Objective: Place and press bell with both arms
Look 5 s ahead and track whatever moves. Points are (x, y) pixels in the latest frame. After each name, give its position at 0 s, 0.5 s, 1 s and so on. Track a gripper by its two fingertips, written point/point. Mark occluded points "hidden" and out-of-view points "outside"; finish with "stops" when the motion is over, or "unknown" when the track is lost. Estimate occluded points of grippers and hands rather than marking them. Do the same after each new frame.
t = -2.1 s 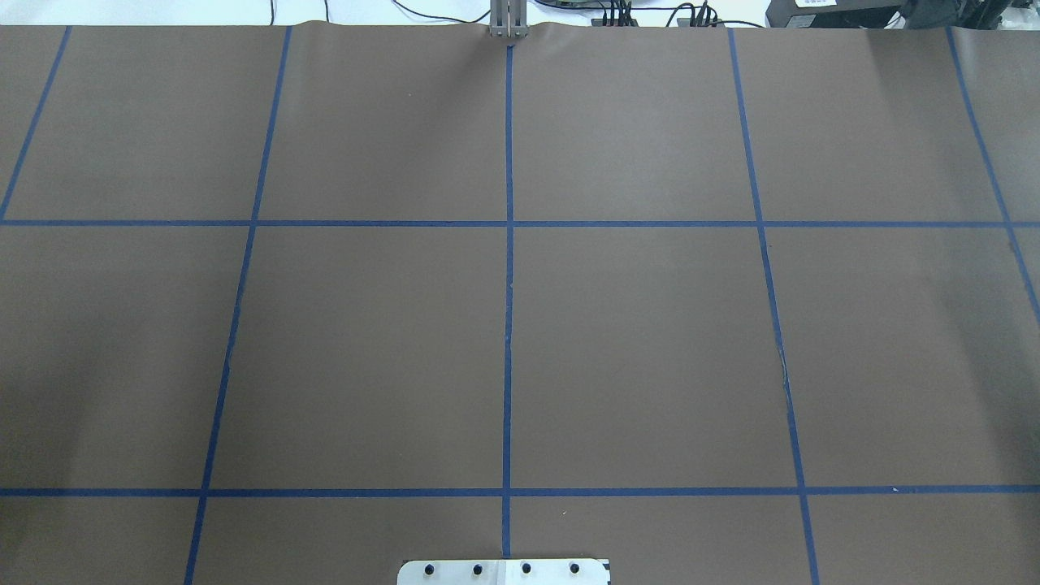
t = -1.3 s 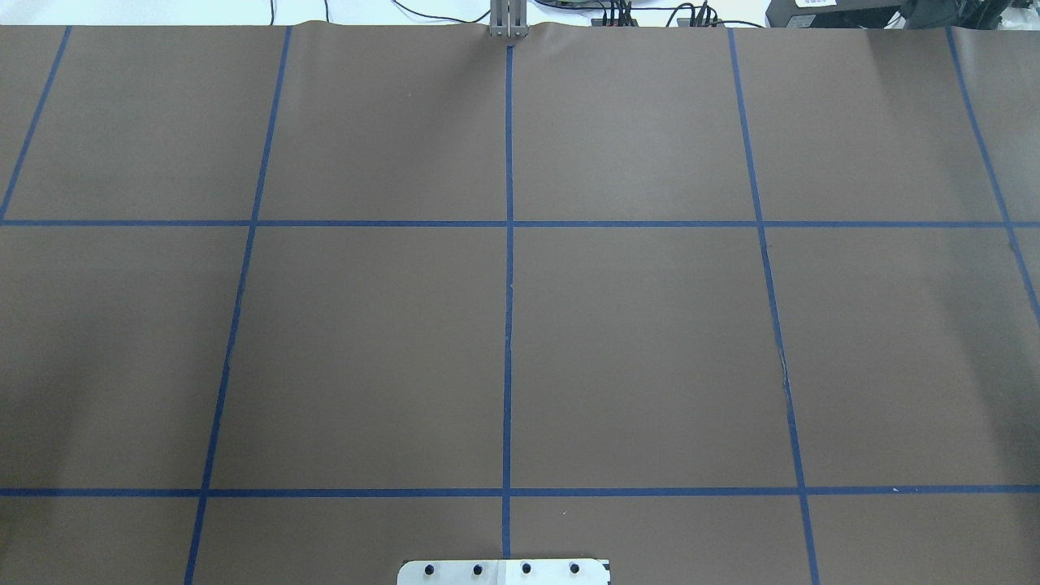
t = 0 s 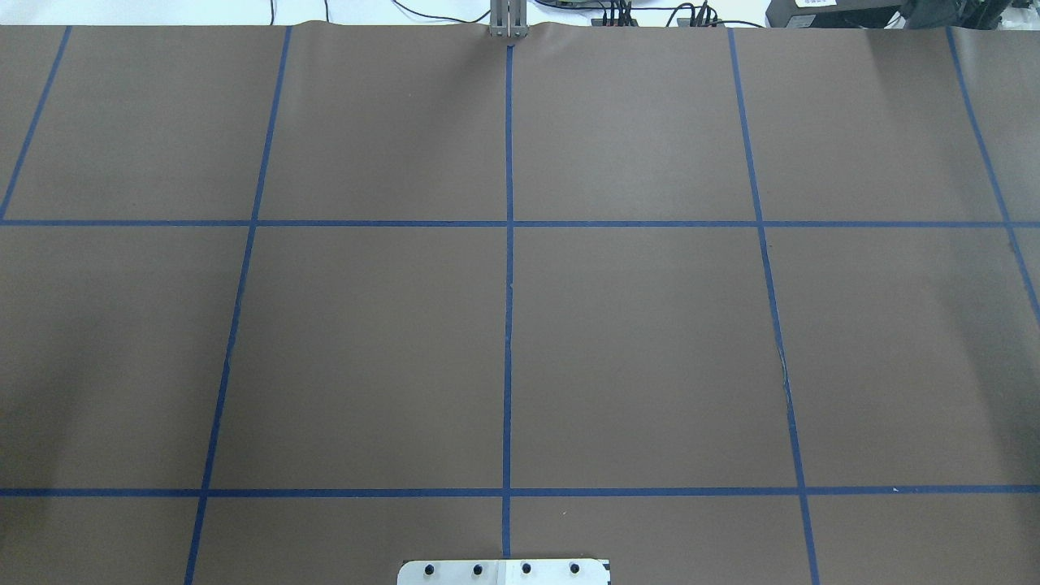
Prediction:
light blue bell: hidden hidden hidden (86, 372) (252, 315) (454, 293) (495, 303) (512, 314) stops
robot's left gripper: outside outside outside (61, 377)/(104, 382) (231, 314)/(280, 316) (426, 292)/(472, 292) (486, 304)/(528, 302) (490, 313)/(531, 311) (488, 316)/(533, 315) (468, 264)/(530, 260) (334, 248)/(399, 244)
robot's right gripper: outside outside outside outside outside outside outside outside outside (978, 207)/(1031, 196) (738, 190)/(793, 187)

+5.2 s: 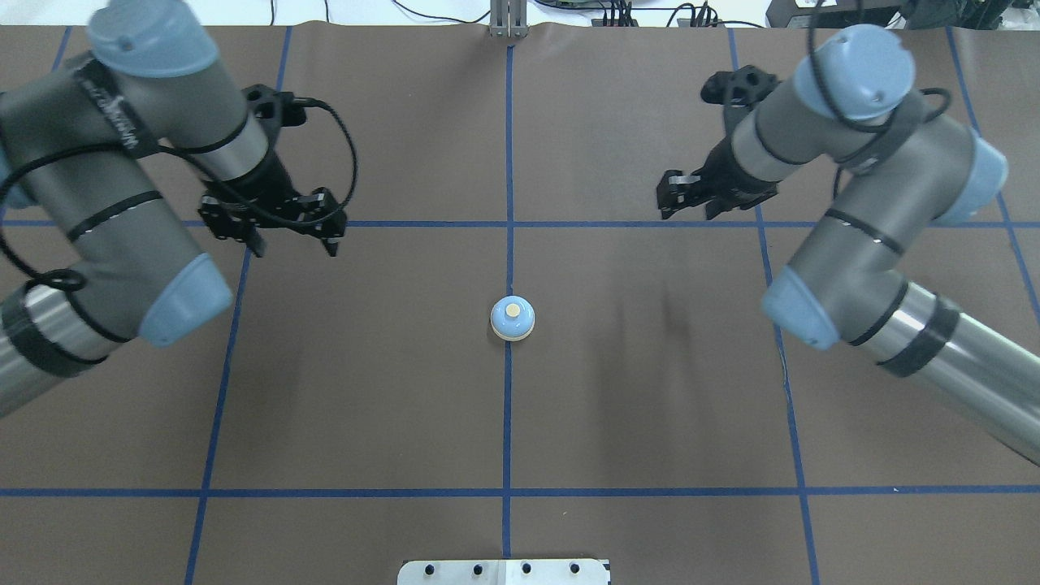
robot's left gripper: (269, 250)/(336, 250) (116, 249)/(182, 259) (80, 250)/(148, 262) (76, 252)/(144, 263) (76, 252)/(144, 263) (76, 251)/(144, 263) (77, 251)/(144, 263) (77, 250)/(144, 262) (42, 246)/(110, 260) outside outside
robot's right gripper: (664, 212)/(714, 211) (558, 264)/(558, 264) (524, 287)/(524, 287) (522, 301)/(522, 301) (518, 309)/(518, 309) (517, 313)/(517, 313) (510, 310)/(510, 310) (529, 276)/(529, 276) (694, 232)/(694, 232) (839, 215)/(877, 211) (1023, 215)/outside

